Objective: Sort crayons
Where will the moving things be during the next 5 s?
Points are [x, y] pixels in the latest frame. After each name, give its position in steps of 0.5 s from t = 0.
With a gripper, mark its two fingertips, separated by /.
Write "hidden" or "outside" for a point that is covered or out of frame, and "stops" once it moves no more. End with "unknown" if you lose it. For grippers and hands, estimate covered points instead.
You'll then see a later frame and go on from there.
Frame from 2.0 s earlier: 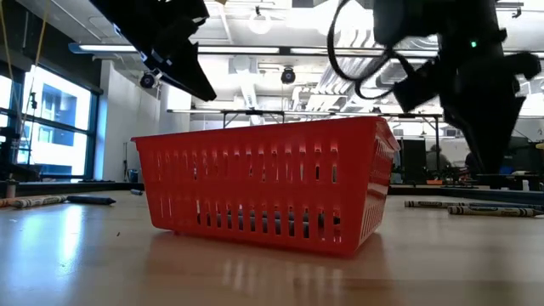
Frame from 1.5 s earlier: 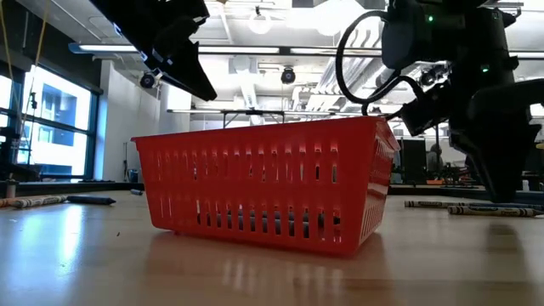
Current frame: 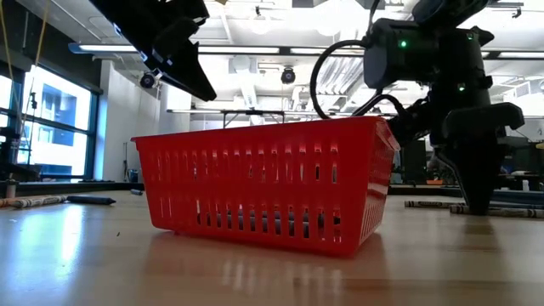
gray crayon: [497, 212] [443, 147] [353, 60] [317, 19] [292, 3] [279, 2] [269, 2] [269, 2] hidden [75, 12] hidden
robot's left gripper: [211, 98]/[216, 97] [211, 98]/[216, 97] [241, 61]/[245, 61] [267, 12]/[269, 4] [277, 8]/outside outside outside outside [213, 28]/[213, 26] [107, 36]/[108, 33] outside
robot's right gripper: [481, 219]/[481, 218] [422, 150]/[422, 150] [335, 37]/[335, 37] outside outside outside outside outside/[303, 4] [346, 49]/[348, 55] [353, 57]/[353, 60] [359, 72]/[359, 74]

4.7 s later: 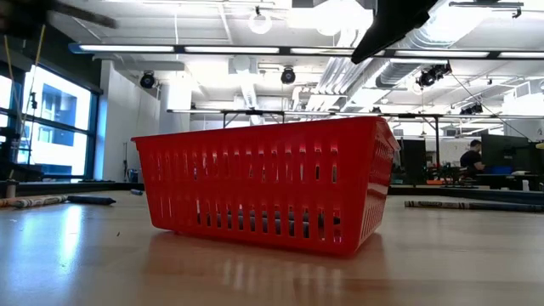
robot's left gripper: [41, 16]/[42, 13] outside outside outside [81, 120]/[84, 114] [138, 139]/[140, 140] [146, 146]/[152, 148] [148, 174]/[156, 175] [146, 175]/[155, 175] [133, 176]/[143, 176] [131, 179]/[141, 179]
robot's right gripper: [355, 59]/[355, 62] [362, 81]/[361, 81] [363, 84]/[362, 85] [363, 84]/[362, 85] [363, 84]/[362, 85] [363, 84]/[362, 85] [361, 88]/[361, 88] [368, 100]/[367, 98] [373, 103]/[371, 100] [377, 105]/[374, 102] [377, 106]/[374, 102]

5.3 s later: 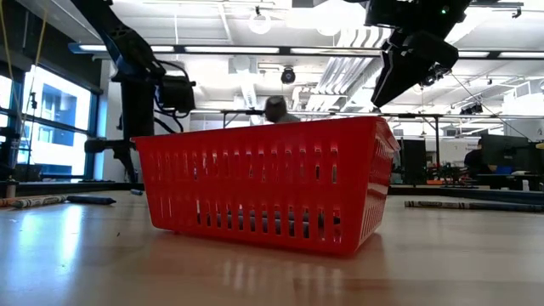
blue crayon: [137, 192] [137, 192] [137, 192] hidden hidden [254, 58] [267, 38] [253, 24] [255, 29] hidden hidden
robot's left gripper: [137, 183]/[147, 182] [133, 190]/[143, 189] [133, 195]/[134, 195] [146, 186]/[146, 186] [205, 134]/[205, 134] [255, 50]/[255, 50] [265, 49]/[265, 49] [250, 22]/[250, 22] [252, 31]/[252, 31] [253, 80]/[253, 74] [251, 76]/[252, 62]
robot's right gripper: [377, 106]/[374, 102] [376, 105]/[374, 102] [376, 105]/[374, 102] [381, 108]/[378, 104] [380, 108]/[379, 105] [364, 98]/[366, 97] [346, 83]/[350, 85] [337, 75]/[341, 78] stops

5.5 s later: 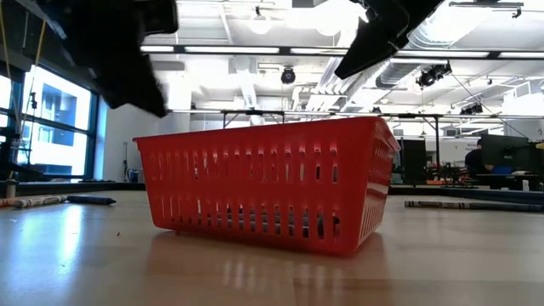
dark blue crayon: [91, 200] [91, 200] [91, 200] [91, 200] [91, 200] [91, 200] [92, 200] [92, 200] [112, 201] [139, 200] hidden
robot's left gripper: [166, 113]/[164, 105] [93, 160]/[87, 159] [99, 166]/[96, 166] [72, 167]/[77, 167] [60, 166]/[66, 167] [52, 179]/[59, 181] [39, 191]/[46, 194] [35, 200]/[41, 203] [22, 214]/[29, 216] [30, 207]/[30, 207] [135, 77]/[135, 77]

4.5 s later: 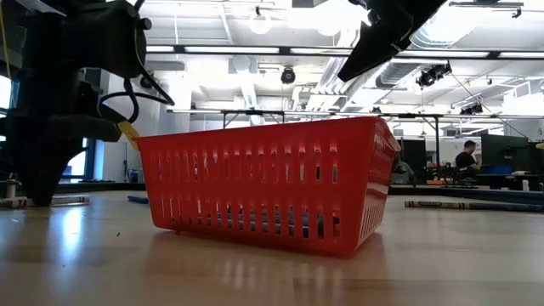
robot's left gripper: [30, 207]/[30, 207] [135, 77]/[135, 77] outside outside outside outside outside [34, 67]/[16, 59] [93, 109]/[93, 114] [51, 136]/[56, 138] [31, 133]/[44, 130]
robot's right gripper: [341, 78]/[343, 79] [340, 78]/[343, 79] [335, 72]/[339, 75] [334, 71]/[338, 75] [333, 70]/[337, 74] [332, 69]/[336, 73] [332, 69]/[336, 73] [332, 70]/[336, 73] [335, 72]/[338, 75] [339, 77]/[342, 78] [340, 78]/[343, 79]

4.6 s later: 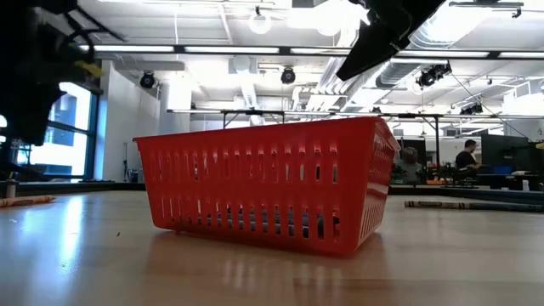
orange crayon: [26, 201] [26, 201] [26, 201] [26, 201] [26, 201] [26, 201] [43, 201] [85, 177] [146, 111] [207, 46] [251, 4]
robot's left gripper: [33, 143]/[40, 144] [28, 136]/[43, 133] [27, 152]/[46, 150] [8, 169]/[28, 171] outside/[15, 192] [4, 206]/[25, 212] [12, 210]/[15, 211] [69, 182]/[69, 182] [208, 68]/[208, 68] [231, 30]/[231, 30] [251, 20]/[251, 20]
robot's right gripper: [339, 77]/[342, 78] [341, 78]/[343, 79] [341, 79]/[343, 80] [342, 80]/[344, 80] [344, 82]/[346, 82] [349, 87]/[350, 86] [352, 89]/[353, 88] [365, 98]/[366, 97] [319, 26]/[327, 33] outside outside

